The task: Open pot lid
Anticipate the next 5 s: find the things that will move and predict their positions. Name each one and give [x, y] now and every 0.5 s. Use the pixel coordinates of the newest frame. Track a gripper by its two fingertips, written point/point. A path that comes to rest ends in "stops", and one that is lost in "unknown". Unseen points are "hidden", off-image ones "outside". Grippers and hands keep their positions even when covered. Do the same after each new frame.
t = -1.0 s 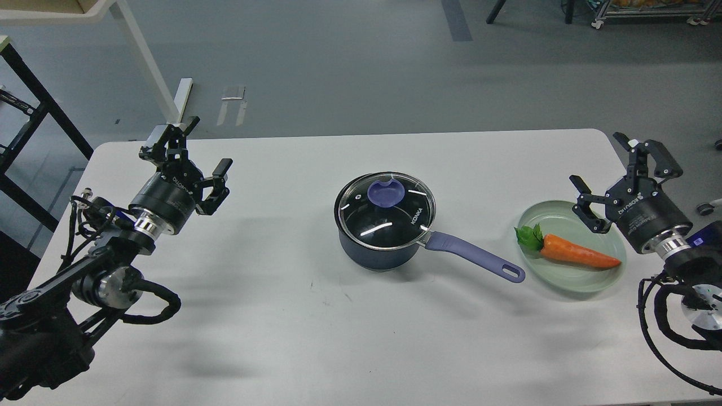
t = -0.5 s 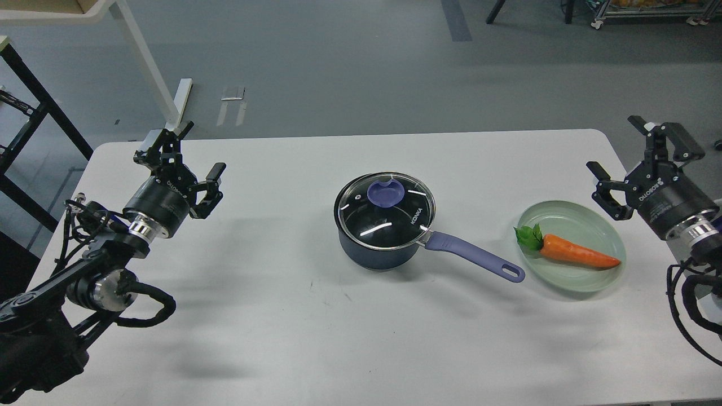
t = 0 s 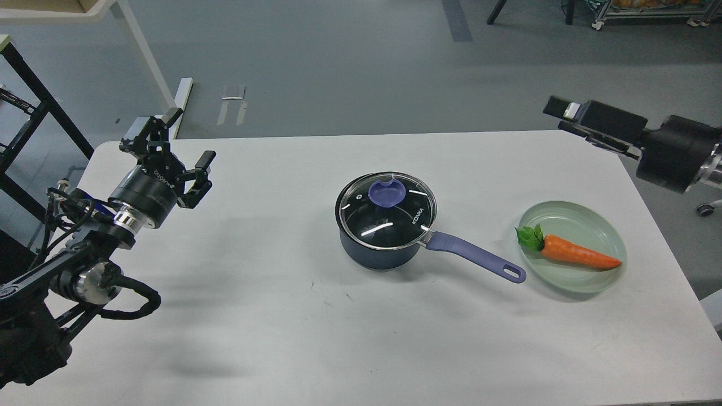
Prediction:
glass lid with purple knob: [385, 210] [385, 210] [385, 210] [385, 210] [385, 210] [385, 210] [391, 208] [391, 208] [391, 208] [380, 206] [309, 195]
robot's left gripper: [174, 110]/[207, 149] [169, 108]/[202, 147] [174, 106]/[207, 145] [181, 104]/[213, 144] [235, 91]/[246, 128] [371, 165]/[343, 135] [408, 201]/[386, 162] [411, 204]/[389, 165] [411, 216]/[390, 179] [409, 195]/[401, 182] [401, 169]/[393, 154]
robot's right gripper: [544, 109]/[558, 123] [491, 252]/[513, 220] [479, 281]/[493, 252] [479, 274]/[488, 257] [480, 270]/[486, 259] [480, 270]/[486, 258] [486, 268]/[493, 257] [486, 269]/[493, 257] [486, 268]/[493, 256] stops

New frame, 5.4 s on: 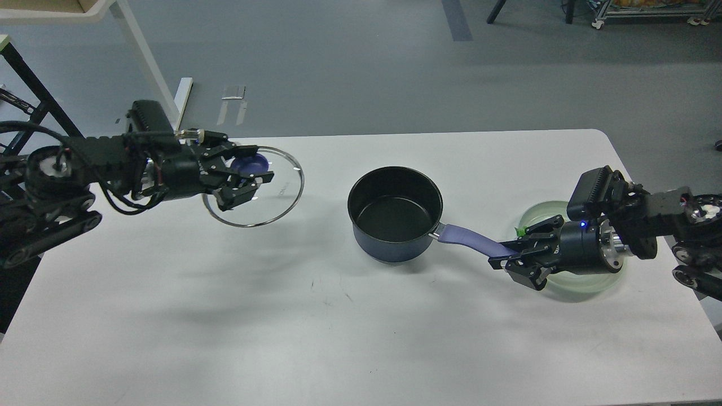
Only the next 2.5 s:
glass lid with purple knob: [254, 186] [204, 227] [179, 259] [169, 272] stops
robot's left gripper: [278, 168]/[269, 154] [187, 232]/[176, 218] [182, 260]/[165, 240] [179, 265]/[151, 234] [174, 139]/[144, 148] [148, 92]/[151, 135]
robot's right gripper: [492, 263]/[499, 251] [491, 260]/[498, 248] [494, 260]/[501, 247] [494, 260]/[501, 247] [497, 265]/[513, 237] [519, 171]/[545, 163]

